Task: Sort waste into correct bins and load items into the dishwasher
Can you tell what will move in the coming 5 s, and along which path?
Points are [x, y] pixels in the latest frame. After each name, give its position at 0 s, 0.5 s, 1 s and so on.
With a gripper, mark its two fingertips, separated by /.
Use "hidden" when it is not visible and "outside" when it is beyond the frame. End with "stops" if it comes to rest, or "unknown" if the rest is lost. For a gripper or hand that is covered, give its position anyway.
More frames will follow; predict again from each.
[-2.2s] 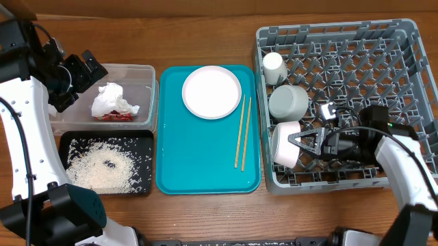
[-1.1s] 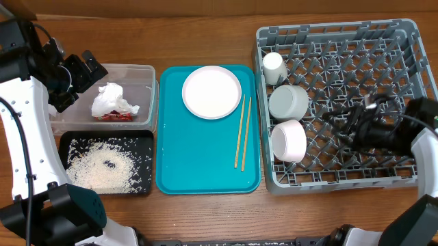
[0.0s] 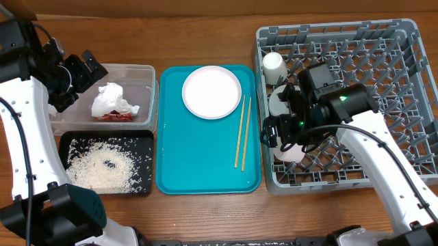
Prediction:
pink bowl: [289, 141] [292, 142] [296, 142] stops
robot's right gripper: [260, 141]/[291, 137] [256, 148]/[286, 144] [264, 138]/[296, 135] [259, 140]/[291, 137] [271, 137]/[304, 132] [250, 130]/[279, 126] [239, 127]/[250, 126] [233, 121]/[242, 122] [234, 119]/[242, 120] [235, 123]/[242, 124] [236, 125]/[242, 126]

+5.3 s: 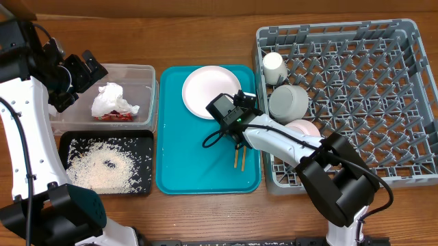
wooden chopstick: [240, 131] [239, 131] [240, 114] [276, 90] [327, 86] [339, 92] [332, 99] [330, 109] stops
robot's right gripper: [236, 125]/[242, 126] [239, 125]/[239, 125] [242, 115]/[242, 115] [275, 87]/[276, 87] [331, 79]/[331, 79] [338, 82]/[338, 82] [329, 89]/[333, 88] [312, 85]/[323, 86] [260, 79]/[268, 81] [224, 109]/[236, 109] [236, 116]/[245, 116]

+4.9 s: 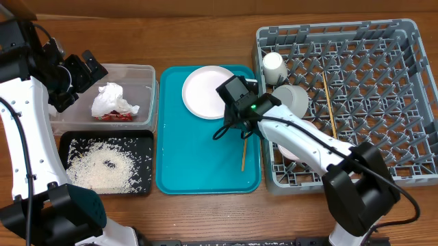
wooden chopstick: [246, 134] [246, 134] [245, 134] [244, 135] [241, 135] [240, 135] [240, 135] [240, 135] [240, 135] [240, 135] [243, 118]
robot's right gripper: [235, 116]/[243, 116] [243, 118]/[251, 119] [243, 119]/[251, 120] [239, 126]/[246, 127] [236, 127]/[242, 128] [237, 127]/[241, 128] [238, 126]/[242, 127] [240, 126]/[242, 126] [240, 126]/[242, 126] [242, 126]/[242, 126] [245, 107]/[245, 107]

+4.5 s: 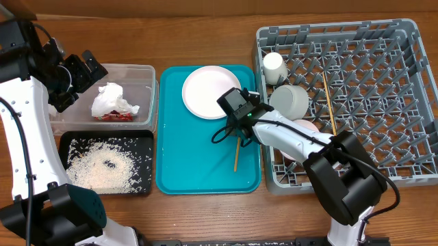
wooden chopstick: [240, 135] [243, 118] [297, 90] [336, 94] [335, 98] [330, 101] [319, 109] stops
pale pink plate: [211, 92] [211, 92] [211, 92] [211, 92] [211, 92] [211, 92] [211, 92] [211, 92] [211, 92] [212, 93] [219, 107]
robot's right gripper: [242, 126]/[242, 126] [245, 107]/[245, 107] [296, 81]/[297, 81] [335, 81]/[335, 81] [332, 85]/[332, 85] [329, 86]/[335, 85] [308, 80]/[318, 79] [247, 76]/[255, 74] [201, 97]/[214, 91] [203, 112]/[219, 105] [200, 136]/[214, 129]

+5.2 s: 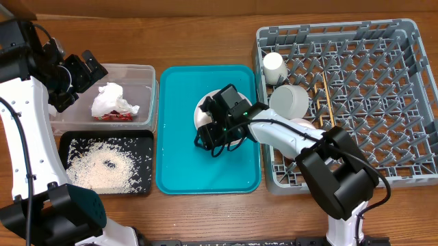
pale pink plate: [223, 117] [208, 139] [205, 144] stops
robot's right gripper: [196, 144]/[209, 138] [176, 171]/[188, 162] [180, 164]/[191, 156] [220, 124]/[229, 120] [227, 119]/[232, 117] [225, 119]/[231, 116] [224, 121]/[231, 117] [223, 120]/[231, 115] [223, 125]/[231, 119] [226, 131]/[234, 125] [227, 134]/[235, 129]

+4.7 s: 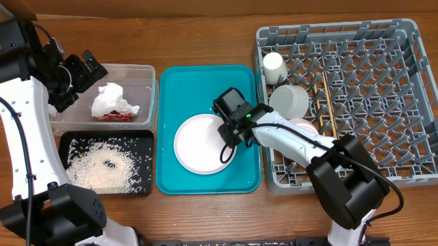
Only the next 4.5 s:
pale pink plate: [205, 144] [205, 146] [205, 143] [222, 114] [278, 69] [338, 60] [353, 66] [349, 70] [343, 72] [341, 73]
robot's right gripper: [227, 134]/[235, 128] [229, 134]/[233, 131] [229, 130]/[229, 130] [238, 96]/[238, 96] [308, 60]/[308, 60] [373, 56]/[373, 56] [377, 60]/[377, 60] [377, 60]/[377, 60] [367, 61]/[367, 61] [360, 61]/[360, 61]

